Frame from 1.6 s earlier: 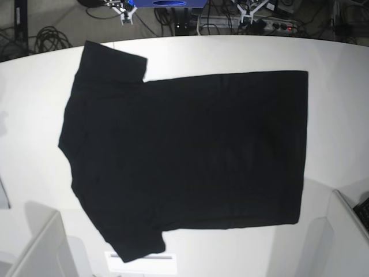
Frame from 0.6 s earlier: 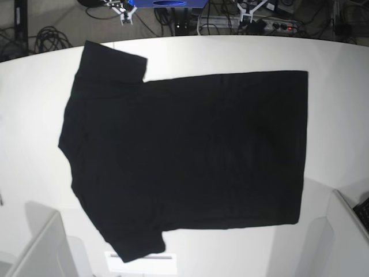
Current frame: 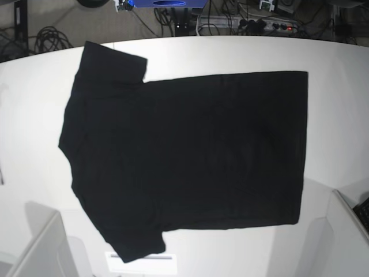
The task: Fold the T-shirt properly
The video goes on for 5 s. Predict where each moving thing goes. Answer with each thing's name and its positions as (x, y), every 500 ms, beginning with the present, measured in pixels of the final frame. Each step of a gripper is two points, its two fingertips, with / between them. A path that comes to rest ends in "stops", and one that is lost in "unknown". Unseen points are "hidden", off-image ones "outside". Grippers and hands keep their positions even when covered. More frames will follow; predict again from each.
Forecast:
robot's left gripper: outside outside (307, 23)/(307, 23) (320, 50)/(320, 50) (331, 60)/(314, 62) (339, 66)/(333, 67) (331, 66)/(317, 67) (320, 64)/(307, 66) (316, 74)/(304, 77) (303, 85)/(292, 88) (294, 88)/(294, 88)
robot's right gripper: outside outside (64, 22)/(64, 22) (81, 66)/(70, 61) (75, 80)/(64, 73) (82, 77)/(72, 70) (89, 72)/(79, 66) (97, 70)/(91, 68) (94, 68)/(93, 68) (94, 68)/(94, 68) (91, 66)/(90, 66)

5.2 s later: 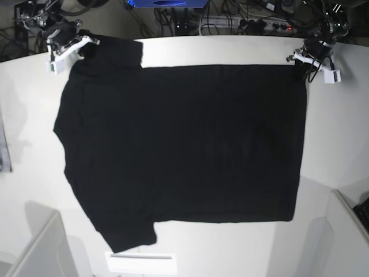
black T-shirt: (175, 144) (187, 130) (188, 135) (189, 153) (188, 155) (188, 156) stops
robot's left gripper: (296, 81)/(296, 81) (310, 71)/(309, 71) (311, 90)/(310, 90) (307, 111)/(307, 112) (311, 116)/(311, 116) (314, 126)/(313, 127) (311, 127)/(311, 127) (319, 130)/(308, 139) (341, 102)/(326, 111) (324, 87)/(313, 97) (321, 103)/(311, 114)
robot's right gripper: (89, 60)/(88, 59) (87, 65)/(86, 64) (86, 92)/(85, 91) (87, 124)/(86, 124) (94, 140)/(94, 140) (97, 151)/(97, 151) (105, 156)/(105, 155) (104, 164)/(95, 159) (78, 128)/(69, 119) (84, 110)/(76, 101) (87, 108)/(80, 98)

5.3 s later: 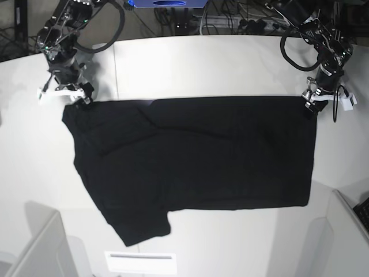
black T-shirt: (188, 158) (188, 158) (188, 158) (193, 146) (199, 125) (200, 115) stops
robot's left gripper: (318, 107)/(309, 118) (318, 107)/(309, 118) (312, 109)/(311, 110) (318, 99)/(317, 99) (327, 77)/(326, 78) (326, 67)/(325, 68) (327, 68)/(326, 68) (366, 61)/(349, 73) (365, 78)/(365, 78) (360, 85)/(360, 85) (360, 83)/(360, 83)
robot's right gripper: (81, 112)/(75, 101) (75, 118)/(71, 107) (73, 115)/(73, 113) (74, 104)/(74, 103) (78, 77)/(77, 76) (79, 66)/(79, 65) (81, 64)/(81, 63) (71, 64)/(66, 55) (65, 100)/(58, 92) (94, 165)/(85, 159) (108, 190)/(97, 182)

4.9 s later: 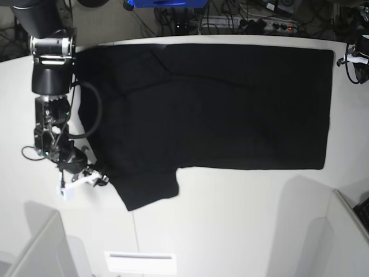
black T-shirt: (199, 113) (199, 113) (199, 113) (199, 113) (199, 113) (199, 113) (199, 113) (199, 113) (199, 112) (200, 110) (200, 103)
robot's left gripper: (360, 83)/(360, 83) (360, 83)/(360, 83) (359, 80)/(359, 80) outside/(363, 104) (360, 152)/(345, 157) (341, 166)/(327, 172) (330, 167)/(315, 173) (328, 166)/(314, 171) (320, 166)/(320, 166) (320, 158)/(319, 158) (325, 161)/(324, 161)
robot's right gripper: (104, 187)/(94, 180) (109, 198)/(96, 191) (129, 195)/(114, 190) (121, 189)/(120, 189) (122, 189)/(121, 189) (122, 189)/(121, 189) (122, 189)/(121, 189) (122, 189)/(121, 189) (121, 189)/(120, 189) (116, 188)/(116, 188) (106, 184)/(105, 184)

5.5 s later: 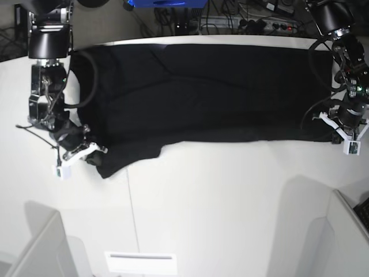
black T-shirt: (200, 96) (198, 89) (199, 85) (201, 81) (201, 81) (201, 80) (201, 80) (201, 80) (201, 80) (204, 94) (213, 98)
robot's left gripper: (332, 144)/(331, 144) (331, 124)/(330, 124) (338, 120)/(337, 120) (341, 118)/(340, 118) (337, 101)/(336, 100) (334, 93)/(333, 92) (333, 92)/(333, 91) (342, 96)/(325, 90) (320, 81)/(320, 81) (318, 98)/(318, 98) (343, 105)/(343, 105)
robot's right gripper: (97, 168)/(96, 168) (91, 148)/(91, 148) (85, 134)/(85, 134) (88, 114)/(87, 113) (88, 97)/(87, 97) (91, 81)/(91, 81) (90, 79)/(90, 79) (91, 85)/(84, 81) (93, 96)/(93, 96) (92, 111)/(92, 111) (97, 135)/(97, 135)

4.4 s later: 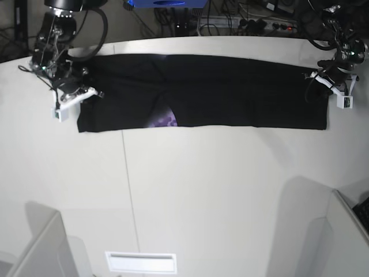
black T-shirt: (201, 93) (213, 98) (215, 98) (216, 98) (216, 98) (216, 98) (221, 98) (227, 99) (212, 98) (207, 98) (207, 98)
robot's left gripper: (316, 96)/(316, 96) (338, 96)/(338, 96) (364, 103)/(364, 103) (364, 81)/(346, 88) (349, 89)/(333, 96) (340, 93)/(336, 94) (356, 101)/(354, 102) (332, 102)/(330, 102) (284, 97)/(282, 96) (253, 99)/(251, 98) (252, 103)/(249, 102)
robot's right gripper: (91, 105)/(91, 105) (95, 129)/(95, 129) (106, 129)/(106, 129) (105, 127)/(105, 127) (105, 121)/(105, 121) stops

